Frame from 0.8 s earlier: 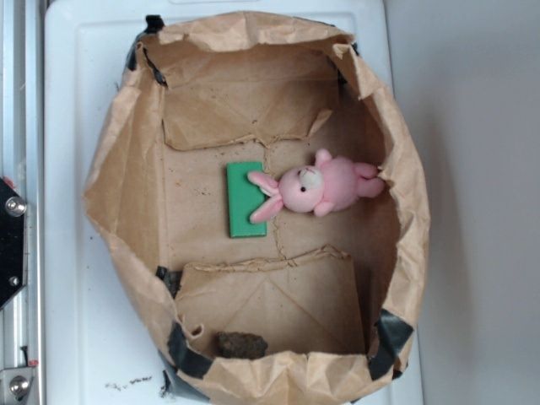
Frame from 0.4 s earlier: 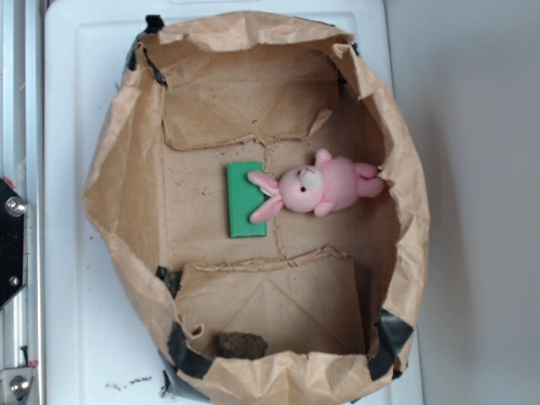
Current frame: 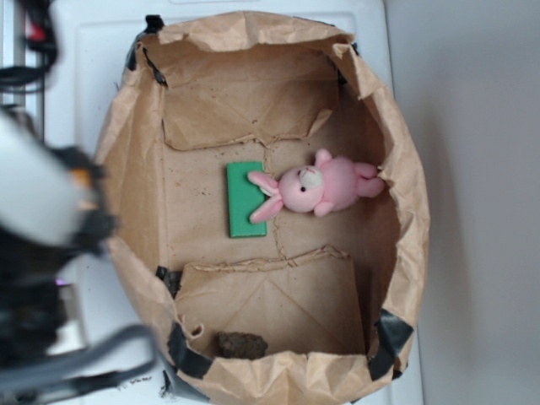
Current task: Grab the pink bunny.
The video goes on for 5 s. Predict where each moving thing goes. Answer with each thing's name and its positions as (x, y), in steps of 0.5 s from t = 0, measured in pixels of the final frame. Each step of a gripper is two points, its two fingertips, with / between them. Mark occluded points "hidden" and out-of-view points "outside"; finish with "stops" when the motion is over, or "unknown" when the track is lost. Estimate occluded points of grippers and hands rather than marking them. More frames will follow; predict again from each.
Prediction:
black robot gripper: (38, 173)/(34, 337) (210, 162)/(201, 332) (302, 152)/(294, 314) (328, 141)/(322, 295) (337, 141)/(332, 260) (340, 148)/(336, 235) (341, 155)/(336, 224) (342, 162)/(335, 213) (343, 165)/(335, 207) (323, 173)/(319, 211) (190, 219)/(187, 257)

